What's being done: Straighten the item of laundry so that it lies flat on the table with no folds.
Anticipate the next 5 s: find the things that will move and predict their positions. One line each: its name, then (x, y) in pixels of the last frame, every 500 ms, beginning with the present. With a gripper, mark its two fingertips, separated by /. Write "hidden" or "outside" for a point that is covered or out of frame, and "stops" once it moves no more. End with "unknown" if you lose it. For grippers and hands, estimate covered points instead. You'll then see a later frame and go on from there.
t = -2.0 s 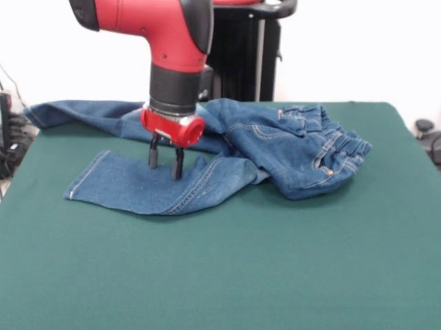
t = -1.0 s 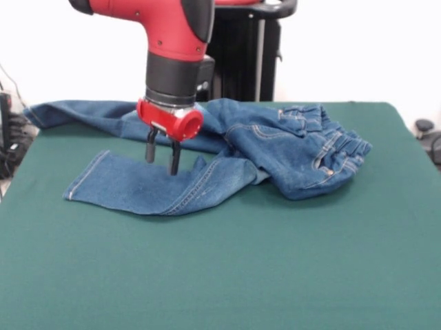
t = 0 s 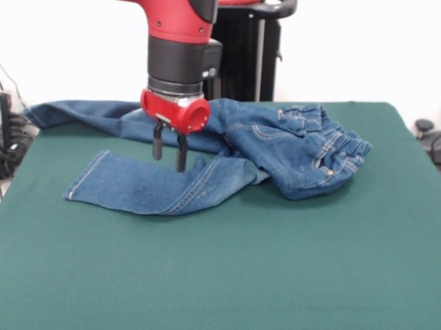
blue denim jeans: (222, 150) (222, 150) (223, 150) (224, 150) (224, 150) (224, 150) (228, 150) (233, 150) (230, 151) (216, 148) (209, 146)
gripper: (177, 171)/(161, 162) (199, 180)/(182, 170) (223, 189)/(205, 181) (232, 200)/(214, 193) (218, 196)/(212, 194) (215, 193)/(215, 193) (211, 175)/(211, 175) (190, 160)/(189, 160) (187, 139)/(187, 139) (160, 123)/(160, 123) (155, 114)/(155, 114)

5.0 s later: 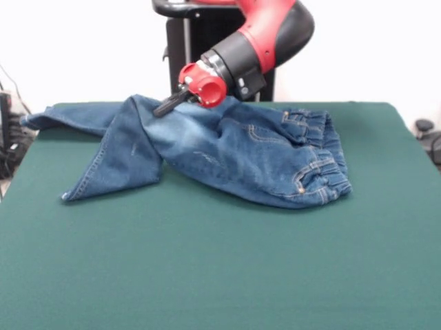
gripper: (155, 114)/(155, 114) (171, 121)/(171, 121) (191, 130)/(188, 122) (192, 116)/(191, 108) (161, 103)/(159, 96) (136, 116)/(133, 107) (122, 133)/(117, 124) (126, 143)/(119, 133) (143, 157)/(134, 149) (138, 154)/(138, 154) (144, 155)/(144, 155)

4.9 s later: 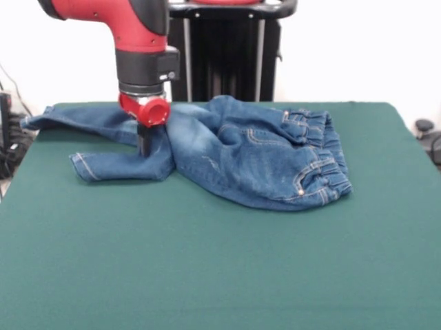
blue denim jeans: (214, 147) (214, 146) (217, 139) (219, 137) (222, 137) (224, 136) (221, 134) (215, 133) (209, 134) (212, 143) (213, 148)
gripper: (142, 155)/(142, 155) (142, 143)/(142, 143) (144, 98)/(144, 98) (150, 78)/(150, 78) (162, 78)/(162, 78) (166, 69)/(166, 69) (163, 57)/(163, 57) (133, 53)/(133, 53) (107, 58)/(107, 58) (106, 94)/(106, 94) (100, 121)/(100, 121)

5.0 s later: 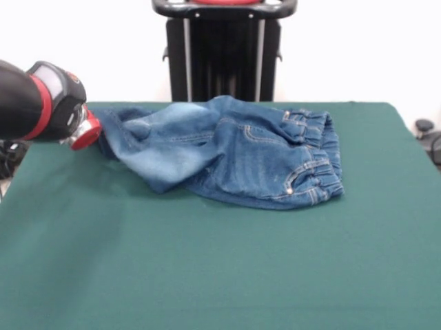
gripper: (100, 121)/(100, 121) (93, 137)/(79, 119) (69, 104)/(54, 83) (60, 57)/(44, 35) (89, 69)/(73, 50) (114, 126)/(97, 111) (128, 150)/(114, 135) (131, 137)/(119, 121) (119, 135)/(110, 119) (110, 148)/(103, 133) (111, 137)/(105, 123)

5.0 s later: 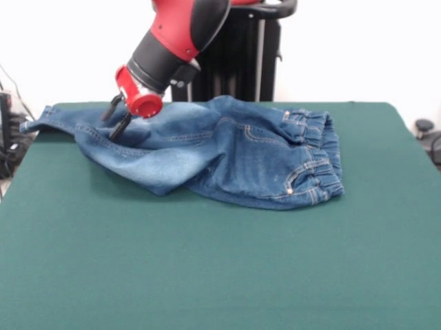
gripper: (111, 137)/(105, 123) (99, 112)/(95, 100) (94, 106)/(90, 94) (90, 113)/(86, 102) (90, 125)/(86, 114) (110, 142)/(105, 131) (117, 152)/(112, 141) (119, 161)/(114, 150) (123, 159)/(123, 159) (122, 158)/(122, 158) (122, 160)/(115, 149)

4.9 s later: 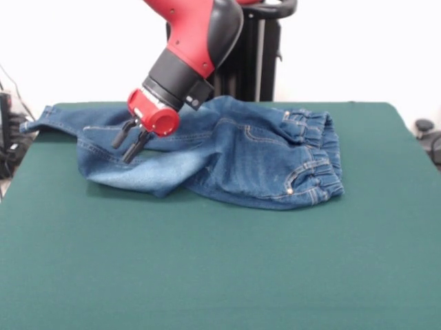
gripper: (123, 160)/(116, 150) (115, 161)/(108, 150) (116, 165)/(109, 154) (114, 165)/(109, 158) (111, 161)/(111, 161) (102, 151)/(102, 151) (111, 136)/(111, 136) (112, 132)/(112, 132) (110, 139)/(110, 139) (129, 154)/(129, 154) (147, 163)/(147, 163)

